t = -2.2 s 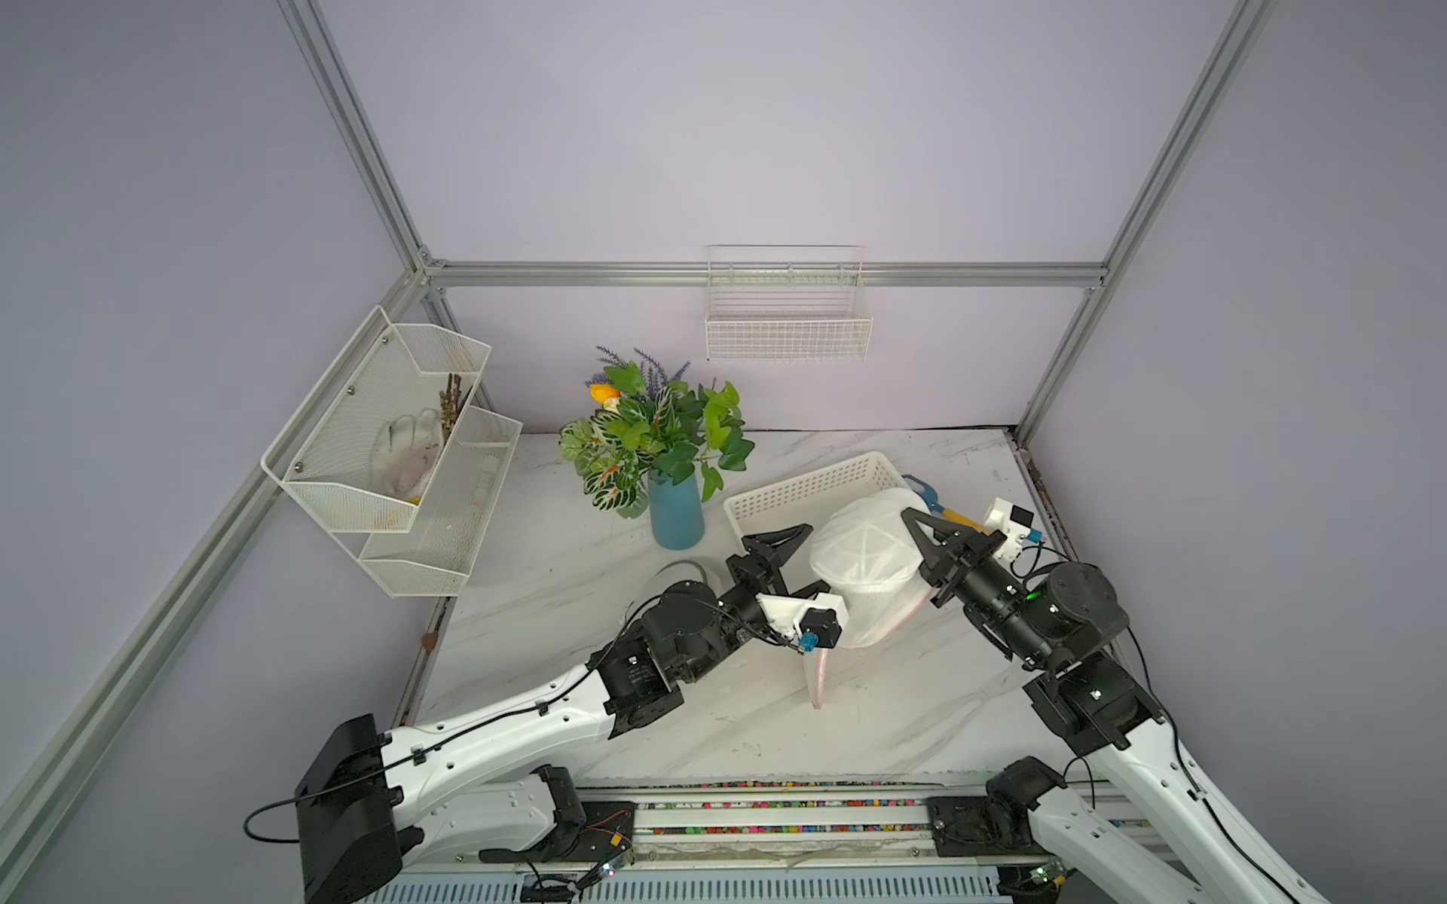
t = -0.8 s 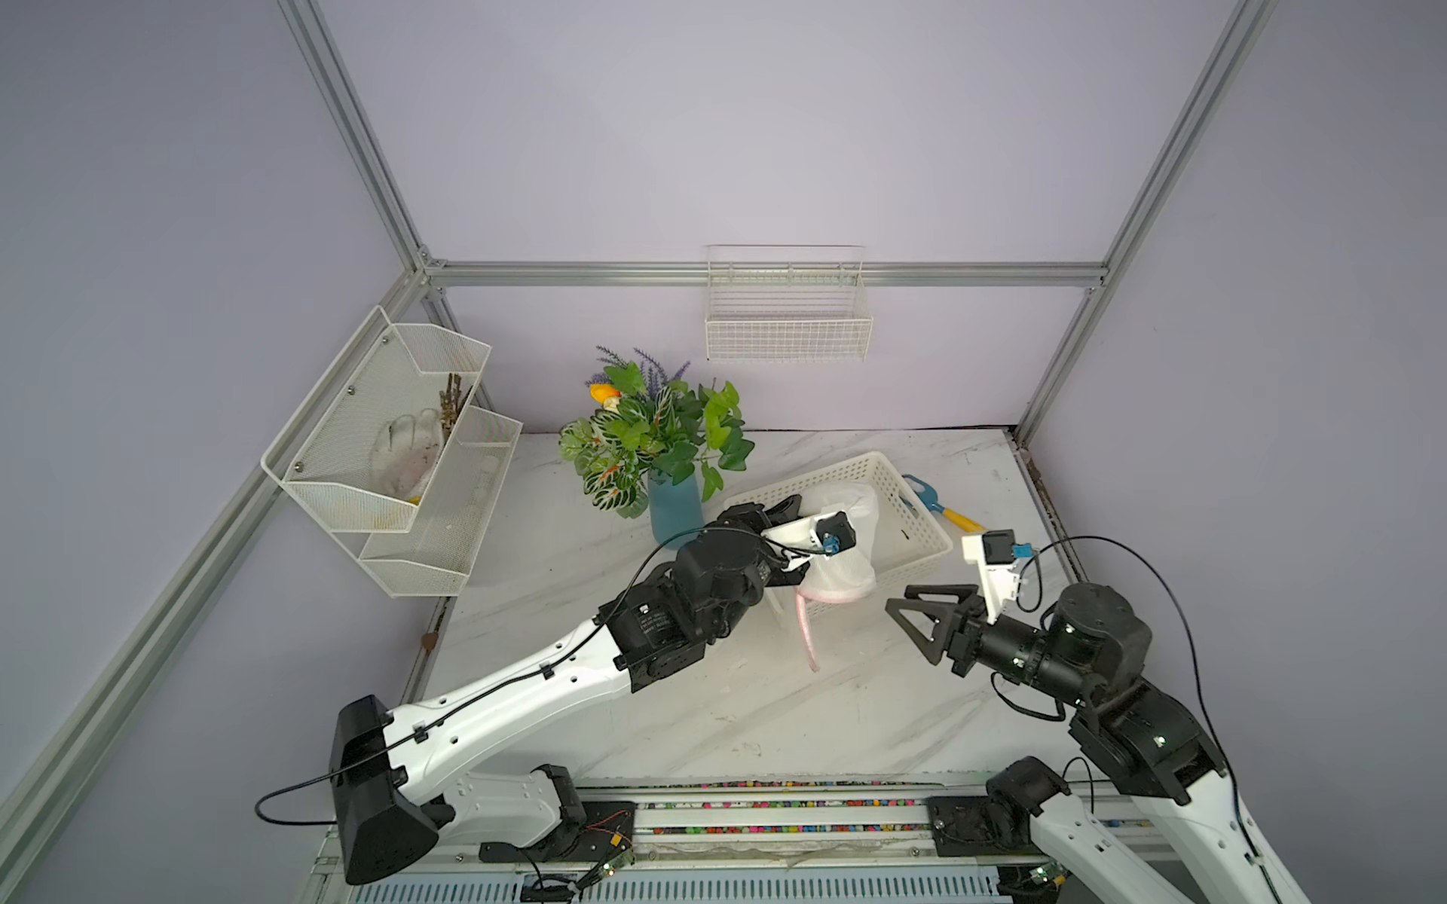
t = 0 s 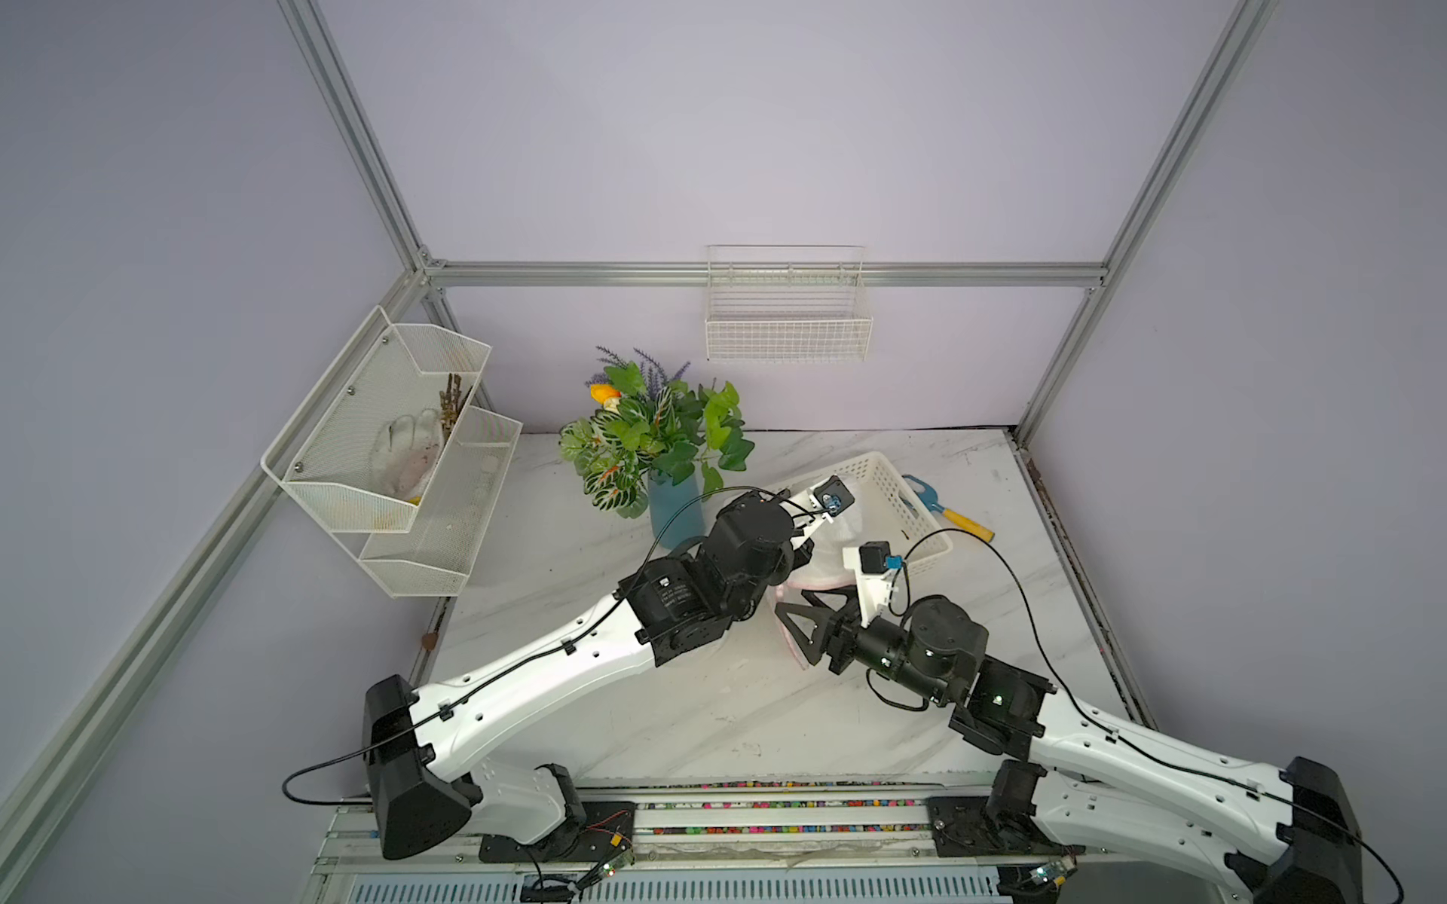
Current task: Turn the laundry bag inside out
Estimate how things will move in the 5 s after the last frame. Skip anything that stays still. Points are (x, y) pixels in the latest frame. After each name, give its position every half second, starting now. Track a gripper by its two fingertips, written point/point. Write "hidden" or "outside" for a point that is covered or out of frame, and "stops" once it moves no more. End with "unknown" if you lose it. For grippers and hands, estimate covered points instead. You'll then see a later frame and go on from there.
white mesh laundry bag with pink trim: (816, 563) (814, 570) (808, 603) (822, 583) (816, 630) stops
robot's left gripper: (787, 494)/(788, 495) (786, 495)/(787, 496) (774, 484)/(799, 511) (721, 502)/(771, 557) (748, 599)/(772, 664) (776, 608)/(786, 646) (789, 632)/(790, 639) (783, 612)/(784, 613) (799, 603)/(800, 604) stops
robot's right gripper: (778, 606)/(804, 589) (780, 572)/(788, 571) (798, 573)/(799, 573) (824, 569)/(825, 568) (809, 606)/(808, 605) (813, 614)/(812, 613) (812, 611)/(811, 610) (834, 560)/(850, 552) (825, 636)/(841, 610) (814, 612)/(831, 588) (811, 606)/(825, 588)

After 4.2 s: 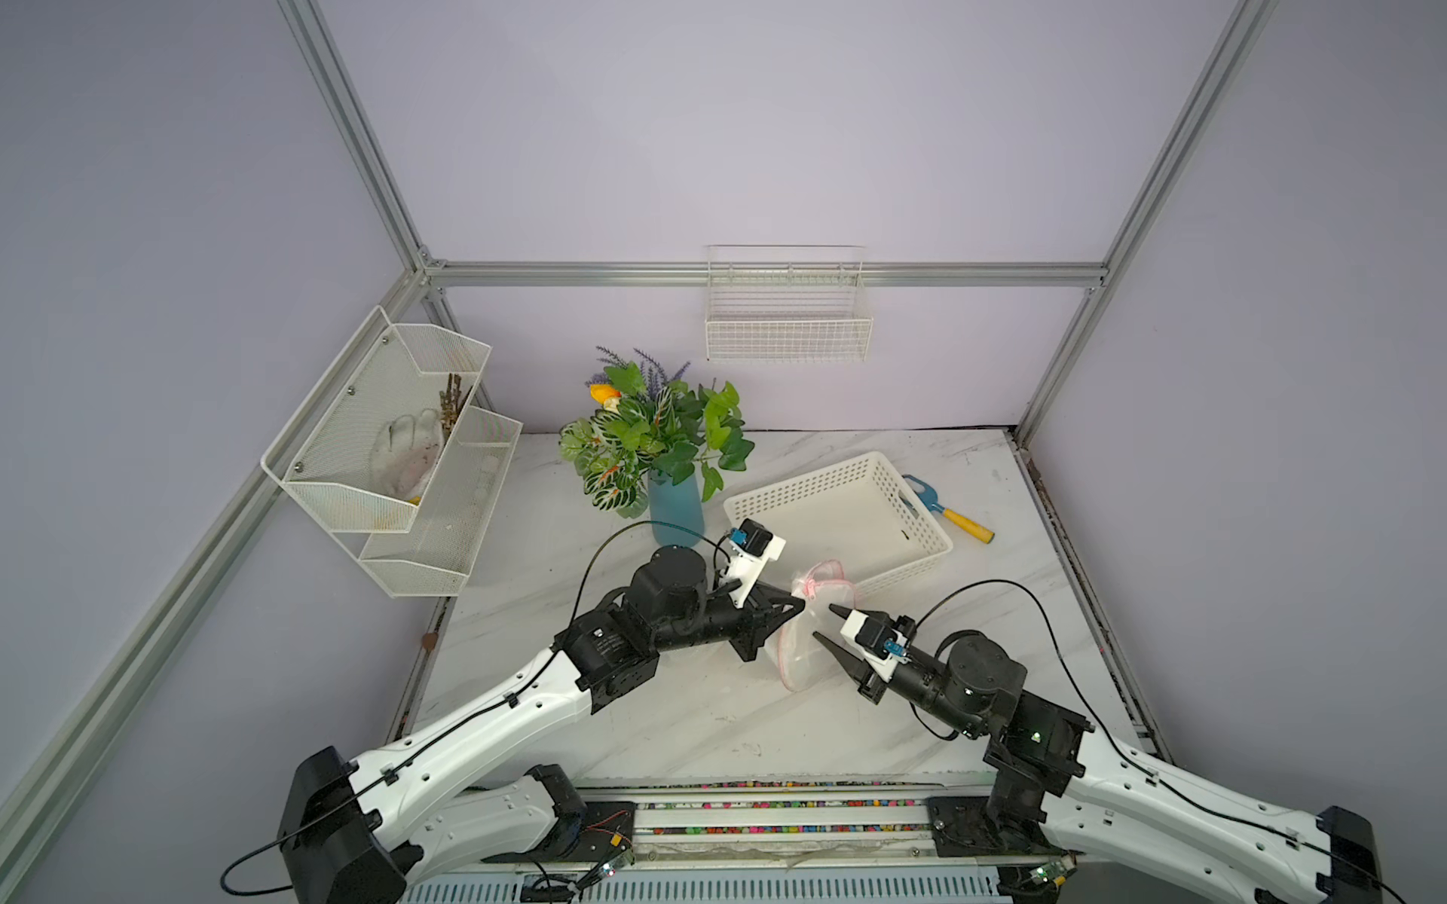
white mesh laundry bag with pink trim: (812, 624) (810, 627) (808, 630) (807, 635) (804, 643) (799, 648) stops
robot's left gripper: (801, 603)/(802, 604) (804, 608)/(805, 608) (806, 609)/(806, 610) (806, 615)/(807, 615) (797, 625)/(797, 627) (790, 633)/(791, 634) (794, 634)/(795, 635) (796, 639)/(797, 641) (789, 626)/(789, 627) stops
robot's right gripper: (815, 634)/(831, 606) (812, 609)/(829, 586) (815, 601)/(825, 588) (818, 596)/(821, 592) (828, 596)/(829, 594) (832, 621)/(848, 602) (815, 624)/(828, 602) (817, 612)/(828, 593) (841, 595)/(857, 576) (802, 597)/(821, 589) (798, 604)/(817, 599)

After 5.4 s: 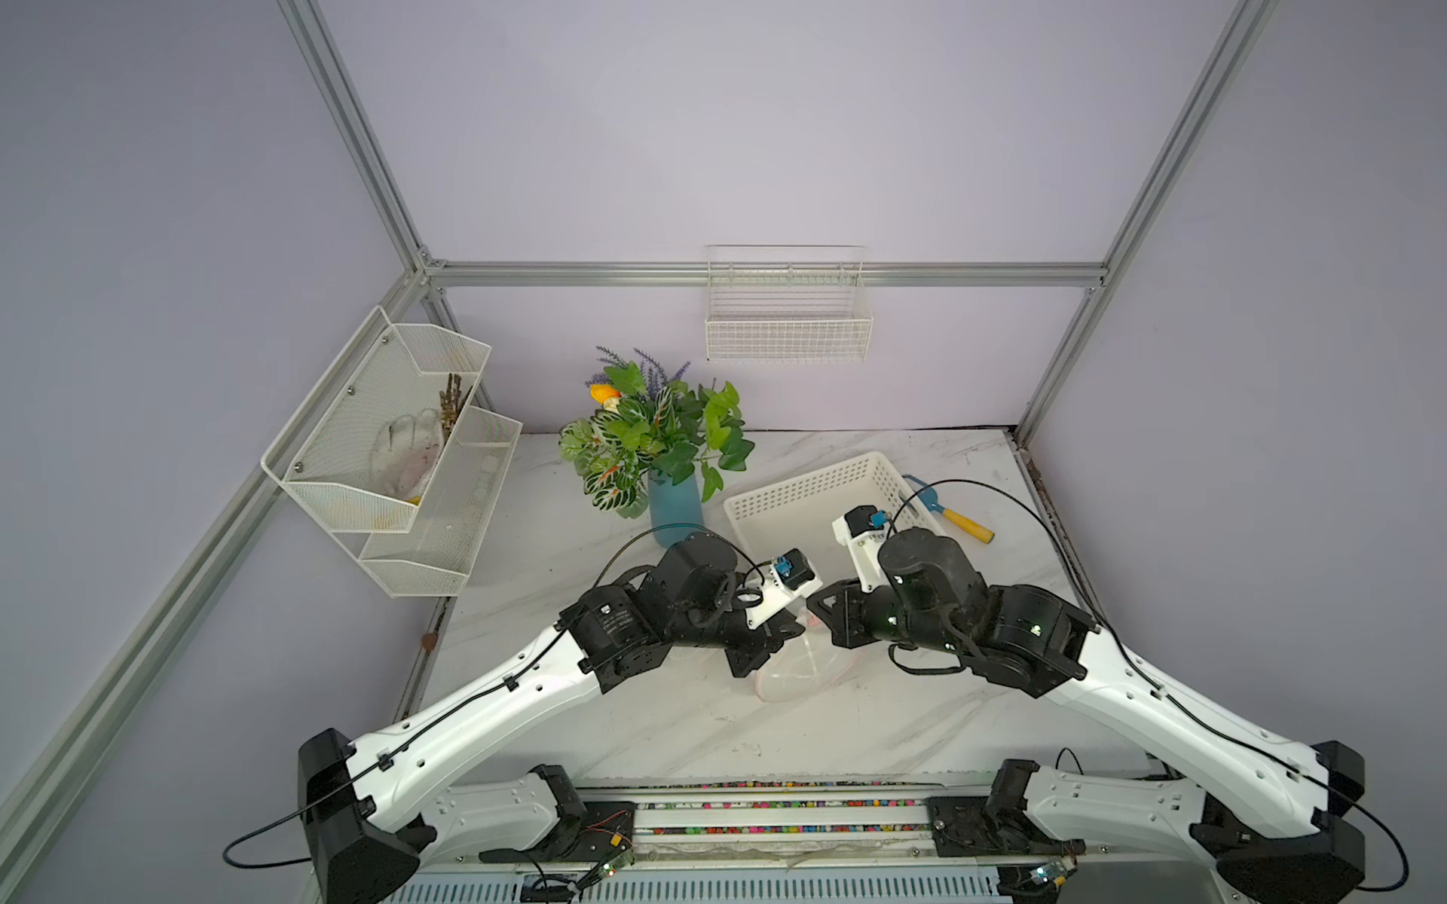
white mesh laundry bag with pink trim: (798, 644) (816, 653) (820, 669) (824, 684) (823, 694) (820, 704) (819, 694) (819, 669) (807, 640) (789, 619) (789, 598)
robot's left gripper: (800, 627)/(801, 629) (801, 625)/(801, 626) (780, 637)/(788, 652) (777, 621)/(797, 664) (783, 628)/(790, 680) (789, 606)/(784, 660) (803, 606)/(789, 654) (795, 629)/(793, 633) (789, 639)/(788, 640) (782, 617)/(782, 618) (789, 606)/(789, 607)
robot's right gripper: (810, 600)/(814, 599) (834, 596)/(837, 596) (849, 606)/(851, 605) (811, 629)/(812, 628) (802, 642)/(803, 641) (806, 656)/(806, 653) (793, 640)/(792, 637) (794, 625)/(793, 622) (829, 641)/(829, 637) (842, 629)/(857, 589) (844, 609)/(853, 610)

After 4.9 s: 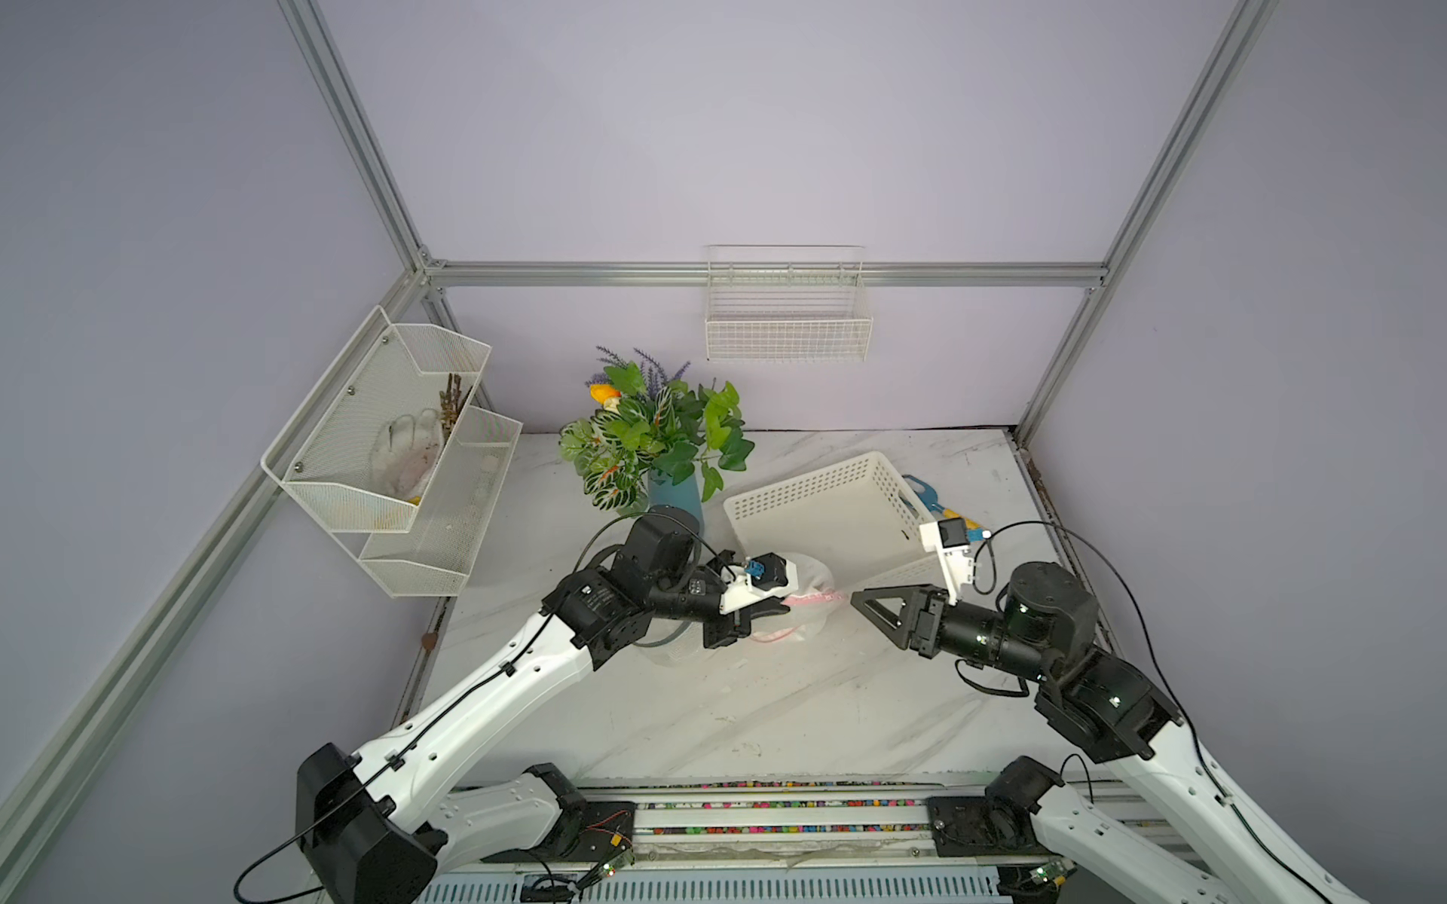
white mesh laundry bag with pink trim: (789, 599) (791, 595) (793, 591) (814, 611) (841, 637) (860, 657) (850, 654) (841, 651) (837, 658) (833, 665) (830, 652)
robot's left gripper: (787, 607)/(788, 608) (793, 618)/(793, 619) (794, 620)/(794, 621) (792, 626)/(792, 627) (784, 659)/(785, 663) (803, 633)/(811, 687) (831, 652)/(832, 656) (814, 656)/(814, 657) (795, 636)/(813, 676) (831, 637)/(837, 655) (820, 654)/(820, 655)
robot's right gripper: (852, 598)/(863, 596) (835, 606)/(843, 612) (835, 606)/(838, 608) (846, 612)/(847, 613) (859, 632)/(860, 632) (852, 634)/(854, 635) (843, 637)/(844, 637) (879, 630)/(881, 631) (873, 634)/(875, 635) (843, 638)/(845, 637) (881, 615)/(883, 616)

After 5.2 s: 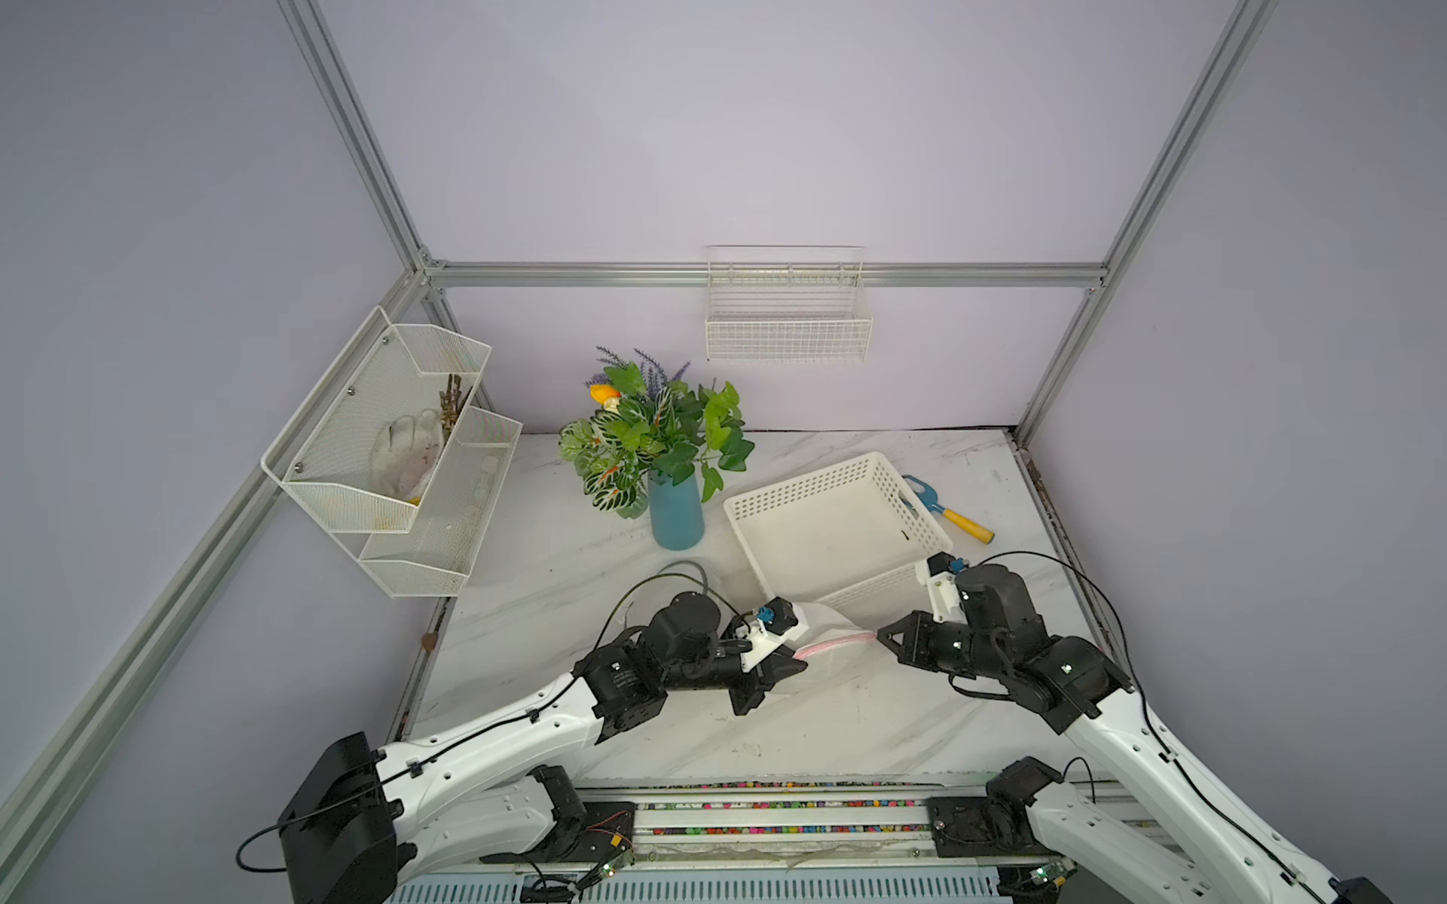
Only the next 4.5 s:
white mesh laundry bag with pink trim: (830, 644) (861, 640) (830, 655) (835, 644) (838, 652) (829, 704) (819, 695) stops
robot's left gripper: (803, 660)/(804, 665) (808, 626)/(825, 667) (829, 644)/(831, 651) (826, 651)/(826, 652) (823, 655)/(823, 657) (810, 676)/(811, 677) (764, 631)/(802, 648) (577, 563)/(642, 568) (540, 589)/(597, 583) (542, 561)/(598, 554)
robot's right gripper: (882, 632)/(884, 633) (858, 623)/(860, 623) (839, 632)/(841, 631) (862, 609)/(864, 608) (862, 616)/(865, 616) (862, 600)/(906, 604) (881, 594)/(929, 603) (925, 572)/(980, 585) (936, 551)/(992, 562) (937, 540)/(994, 551)

